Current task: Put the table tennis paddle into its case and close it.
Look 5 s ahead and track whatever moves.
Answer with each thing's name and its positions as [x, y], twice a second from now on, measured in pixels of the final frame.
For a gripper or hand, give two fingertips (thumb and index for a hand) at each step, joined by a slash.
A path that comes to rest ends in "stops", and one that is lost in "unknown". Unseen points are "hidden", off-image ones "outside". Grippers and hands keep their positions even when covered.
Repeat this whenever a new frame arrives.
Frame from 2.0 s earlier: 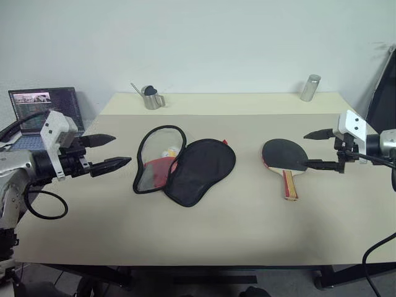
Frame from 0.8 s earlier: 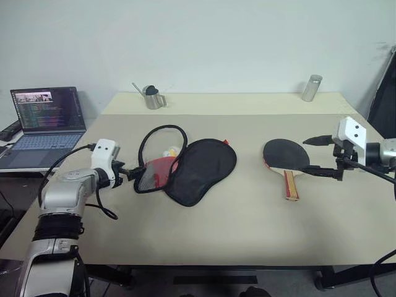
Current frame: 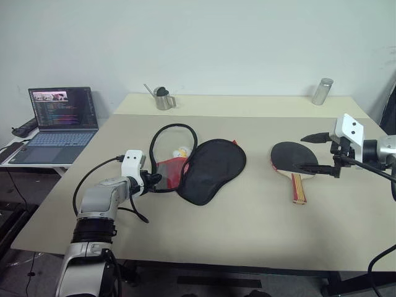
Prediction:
red and black paddle case: [196, 164] [201, 159] [183, 148] [203, 146] [219, 144] [227, 146] [223, 152] [215, 150] [220, 156] [221, 162] [222, 159]
white plush zipper charm: [182, 153] [185, 151] hidden [186, 143] [191, 142] hidden [188, 143] stops
left gripper: [159, 176]/[162, 178] [153, 166]/[157, 167] [139, 153]/[142, 154] [173, 158]/[176, 160] [202, 161]/[204, 163] [212, 164]/[213, 167] [202, 172]/[203, 175] [188, 168]/[189, 171] [198, 178]/[198, 181] [199, 185]/[199, 188] [199, 182]/[200, 184]
right gripper: [300, 140]/[298, 167] [300, 139]/[298, 166] [303, 139]/[300, 166] [307, 139]/[305, 167] [310, 140]/[308, 167] [310, 139]/[308, 167] [310, 138]/[308, 165] [308, 138]/[306, 165] [307, 138]/[304, 166] stops

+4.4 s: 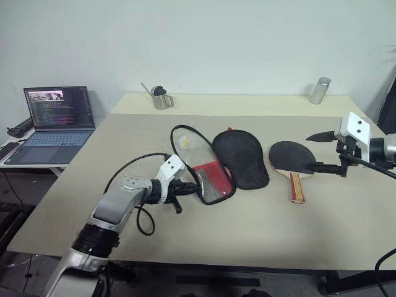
table tennis paddle: [293, 166] [292, 166] [292, 166] [291, 166] [288, 166] [285, 166] [286, 151] [278, 124] [240, 134] [229, 139] [225, 143]
red and black paddle case: [220, 162] [221, 159] [223, 157] [222, 155] [220, 156] [218, 156] [215, 156] [211, 156] [208, 156] [206, 156] [204, 157]
white plush zipper charm: [189, 143] [189, 143] [190, 142] [189, 143] [187, 143] [186, 144] [183, 145] [178, 145] [176, 144] [174, 144] [171, 145]
left gripper: [199, 186]/[199, 189] [199, 182]/[200, 185] [200, 179]/[200, 182] [193, 172]/[198, 182] [186, 167]/[194, 182] [179, 162]/[189, 181] [174, 159]/[186, 180] [172, 159]/[184, 181] [175, 164]/[187, 186] [174, 166]/[186, 188] [171, 166]/[184, 188]
right gripper: [306, 139]/[303, 166] [305, 140]/[302, 167] [304, 141]/[302, 168] [303, 145]/[299, 170] [300, 158]/[292, 174] [297, 170]/[285, 177] [297, 161]/[286, 164] [287, 137]/[280, 139] [247, 147]/[240, 149] [237, 150]/[230, 153] [235, 152]/[227, 155]

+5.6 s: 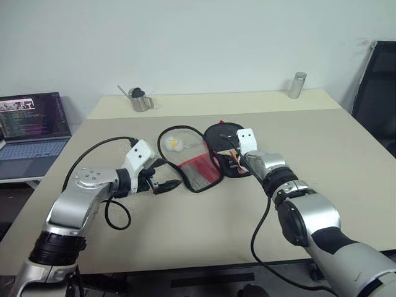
table tennis paddle: [226, 144] [227, 144] [232, 145] [235, 145] [238, 145] [236, 145] [233, 146] [230, 146] [228, 149] [230, 151] [232, 161]
red and black paddle case: [207, 156] [207, 156] [213, 155] [223, 148] [234, 145] [235, 147] [233, 149] [230, 150] [228, 152] [230, 155] [232, 166]
white plush zipper charm: [174, 144] [174, 144] [179, 144] hidden hidden hidden hidden [176, 145] [176, 146] [179, 146] [182, 147]
left gripper: [168, 161]/[182, 181] [155, 165]/[170, 174] [167, 163]/[179, 171] [192, 150]/[198, 154] [207, 129]/[211, 131] [207, 122]/[212, 125] [195, 135]/[204, 144] [183, 153]/[196, 168] [185, 160]/[198, 177] [187, 160]/[200, 178] [192, 161]/[204, 180]
right gripper: [239, 152]/[223, 159] [246, 132]/[231, 151] [232, 152]/[219, 169] [253, 144]/[238, 157] [268, 139]/[253, 149] [277, 142]/[268, 147] [272, 151]/[268, 154] [256, 155]/[251, 159] [248, 157]/[244, 163] [244, 161]/[241, 168] [244, 173]/[242, 184]

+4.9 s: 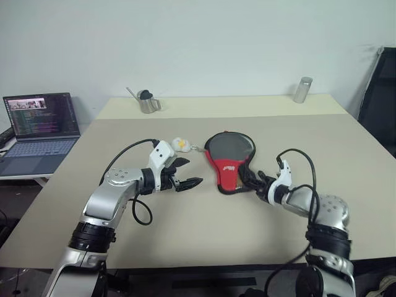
table tennis paddle: [231, 157] [234, 177] [236, 196] [238, 204] [238, 204] [241, 204] [238, 203] [236, 203] [235, 203] [233, 203] [230, 202]
red and black paddle case: [231, 161] [234, 183] [236, 204] [238, 213] [238, 212] [241, 213] [238, 211] [236, 211] [235, 211] [233, 210] [230, 209]
white plush zipper charm: [181, 145] [187, 155] [193, 165] [196, 169] [196, 167] [198, 163] [197, 163] [195, 163] [192, 164] [194, 160] hidden
left gripper: [190, 161]/[203, 179] [198, 161]/[209, 180] [205, 161]/[215, 181] [206, 160]/[216, 180] [202, 157]/[212, 176] [195, 153]/[208, 170] [197, 155]/[211, 168] [197, 159]/[209, 169] [193, 162]/[204, 170] [192, 157]/[200, 165] [202, 149]/[209, 156]
right gripper: [243, 168]/[241, 178] [248, 194]/[245, 206] [252, 221]/[249, 233] [269, 222]/[264, 233] [302, 196]/[288, 205] [259, 180]/[241, 189] [237, 179]/[220, 190] [233, 180]/[216, 192] [233, 181]/[216, 193] [233, 182]/[215, 195] [228, 185]/[211, 200]

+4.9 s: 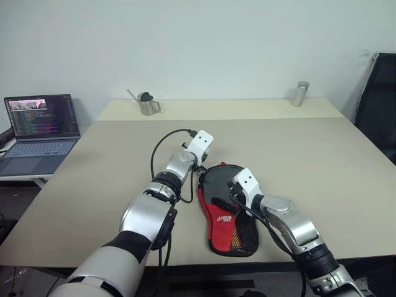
white plush zipper charm: hidden hidden hidden [230, 139] hidden hidden [238, 167] [240, 169] [240, 169] [237, 170] [233, 170]
white VR controller: hidden [10, 121] [26, 132] [26, 150] [11, 165] hidden hidden hidden hidden hidden hidden
left gripper: [200, 150]/[208, 157] [207, 147]/[214, 154] [223, 143]/[230, 150] [239, 149]/[243, 157] [246, 161]/[247, 171] [234, 149]/[234, 168] [223, 143]/[226, 170] [226, 169]/[237, 192] [230, 183]/[243, 204] [229, 183]/[242, 202] [226, 183]/[239, 202]
right gripper: [228, 184]/[211, 200] [227, 187]/[210, 203] [226, 190]/[209, 206] [225, 192]/[207, 210] [225, 194]/[207, 212] [227, 194]/[213, 215] [237, 191]/[229, 215] [256, 166]/[248, 189] [253, 155]/[250, 178] [239, 158]/[240, 180] [230, 160]/[232, 179]
human hand: outside [11, 122]/[5, 135] [28, 141]/[29, 127] [26, 164]/[40, 134] [8, 181]/[35, 154] outside outside outside outside outside outside

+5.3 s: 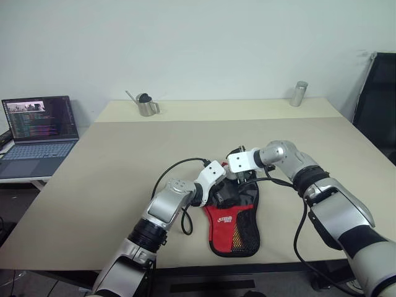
table tennis paddle: [230, 203] [230, 203] [231, 203] [232, 203] [235, 203] [237, 203] [239, 203] [241, 204] stops
red and black paddle case: [230, 210] [230, 210] [231, 210] [232, 210] [235, 210] [237, 210] [239, 211] stops
white plush zipper charm: [231, 170] [230, 168] hidden hidden hidden [295, 197] [292, 219] [291, 244] [297, 276] [300, 282] [298, 268]
left gripper: [224, 184]/[236, 202] [223, 184]/[235, 202] [225, 184]/[238, 203] [226, 184]/[239, 202] [228, 184]/[241, 203] [230, 184]/[243, 204] [232, 185]/[245, 204] [234, 186]/[246, 205] stops
right gripper: [226, 161]/[229, 176] [225, 165]/[226, 173] [230, 145]/[230, 154] [244, 144]/[243, 153] [276, 160]/[276, 169] [293, 190]/[295, 199] [290, 212]/[294, 222] [291, 238]/[297, 251] [296, 271]/[303, 282] [293, 270]/[302, 282] [282, 245]/[294, 261]
human hand: outside outside outside [4, 155]/[24, 131] [6, 184]/[23, 165] outside outside outside outside outside outside

